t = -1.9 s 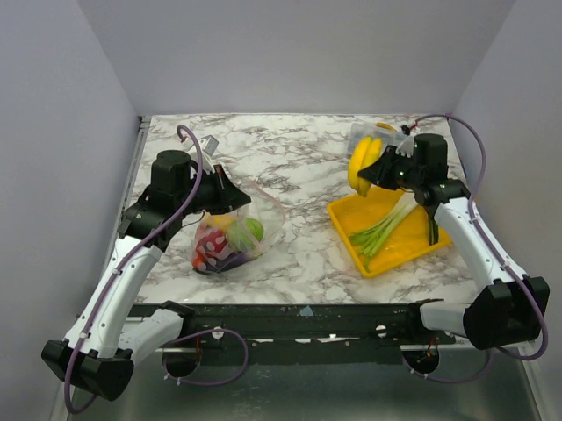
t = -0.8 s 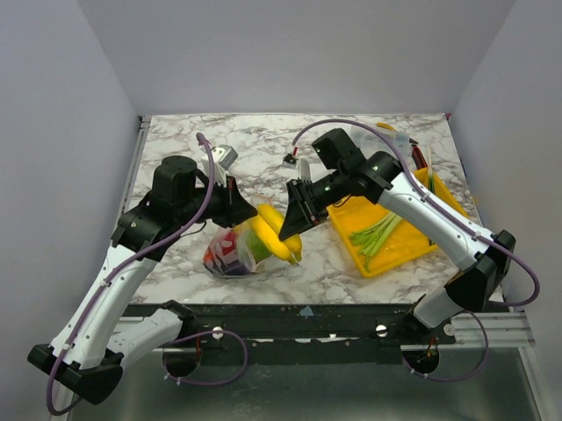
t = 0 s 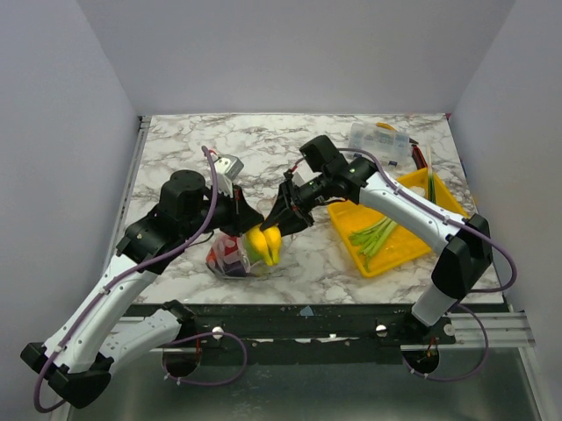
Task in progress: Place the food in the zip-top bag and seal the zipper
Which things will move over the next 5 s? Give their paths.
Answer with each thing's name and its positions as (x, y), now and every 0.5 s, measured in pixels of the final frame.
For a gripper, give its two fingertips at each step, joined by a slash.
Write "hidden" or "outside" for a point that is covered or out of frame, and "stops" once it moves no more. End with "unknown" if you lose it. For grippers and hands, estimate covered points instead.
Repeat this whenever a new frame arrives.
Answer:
bunch of yellow bananas: (263, 241) (262, 221) (256, 235) (264, 241) (264, 239) (249, 225) (247, 229) (248, 234) (258, 232) (265, 228) (262, 232)
clear zip-top bag of produce: (245, 245) (261, 229) (256, 244) (263, 246) (263, 244) (252, 230) (256, 226) (260, 226) (271, 225) (278, 221) (271, 224)
round green cabbage: (256, 248) (275, 231) (267, 246) (274, 254) (274, 251) (264, 237) (264, 229) (266, 226) (275, 222) (282, 217) (276, 213)
robot's left gripper: (265, 218)/(265, 218) (268, 212)/(268, 212) (257, 205)/(257, 205) (263, 210)/(264, 210) (264, 210)/(265, 210) (216, 170)/(241, 175) (228, 179)/(243, 183) (233, 186)/(254, 186) (247, 186)/(268, 200) (264, 195)/(264, 196) (253, 200)/(253, 200)
robot's right gripper: (264, 231)/(269, 236) (260, 207)/(266, 215) (265, 204)/(288, 210) (276, 202)/(296, 191) (275, 209)/(275, 209) (267, 186)/(267, 186) (259, 181)/(259, 181) (250, 182)/(250, 182) (253, 189)/(253, 189) (252, 192)/(252, 191) (253, 189)/(262, 185)

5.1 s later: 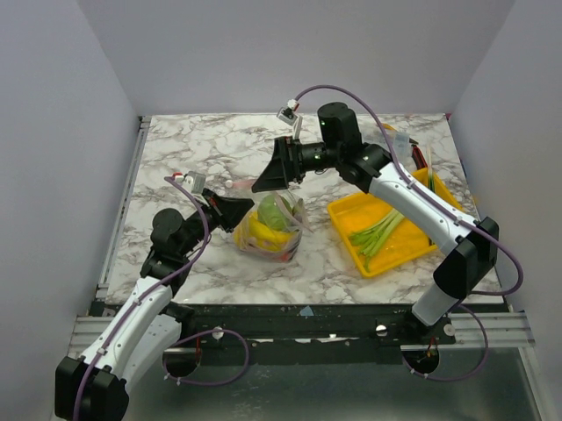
bunch of yellow bananas: (262, 233) (263, 234) (263, 236) (264, 243) (272, 250) (273, 256) (269, 261) (266, 263) stops
clear zip-top bag of produce: (270, 225) (270, 225) (270, 227) (273, 233) (277, 238) (275, 243) (271, 249) stops
round green cabbage: (275, 212) (276, 214) (276, 216) (274, 224) (281, 229) (281, 234) (274, 239) (270, 240) stops
robot's left gripper: (253, 200)/(253, 200) (253, 202)/(253, 202) (254, 208)/(254, 208) (242, 207)/(256, 218) (244, 204)/(254, 222) (256, 212)/(256, 214) (254, 221)/(254, 221) stops
robot's right gripper: (252, 190)/(262, 185) (233, 202)/(243, 184) (238, 201)/(243, 192) (247, 202)/(247, 202) (260, 209)/(260, 209) (262, 213)/(262, 213) (269, 223)/(274, 203) (251, 218)/(256, 196) (255, 218)/(255, 218) (253, 224)/(254, 219) (245, 220)/(247, 207)

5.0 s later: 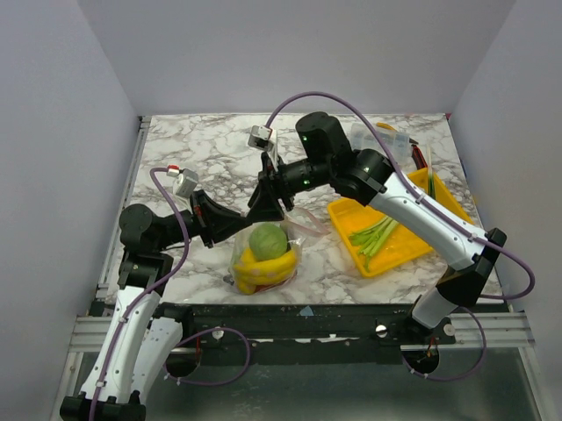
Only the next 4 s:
bunch of yellow bananas: (265, 265) (266, 265) (257, 259) (241, 254) (231, 251) (226, 244) (223, 229) (224, 197) (225, 189)
clear zip-top bag of produce: (268, 252) (268, 252) (261, 244) (247, 238) (236, 235) (231, 230) (226, 221) (228, 212) (228, 210)
round green cabbage: (268, 241) (269, 241) (266, 237) (252, 232) (241, 230) (233, 222) (227, 212) hidden hidden
robot's left gripper: (251, 218)/(251, 219) (251, 219)/(251, 219) (240, 207)/(240, 208) (209, 196)/(209, 196) (188, 195)/(188, 195) (183, 194)/(183, 194) (174, 190)/(175, 189) (151, 193)/(178, 171) (193, 168)/(224, 168)
robot's right gripper: (245, 221)/(247, 207) (243, 215)/(243, 215) (260, 209)/(260, 209) (276, 216)/(276, 216) (283, 218)/(283, 218) (286, 216)/(291, 210) (318, 201)/(334, 191) (345, 200)/(366, 193) (380, 188)/(411, 189)

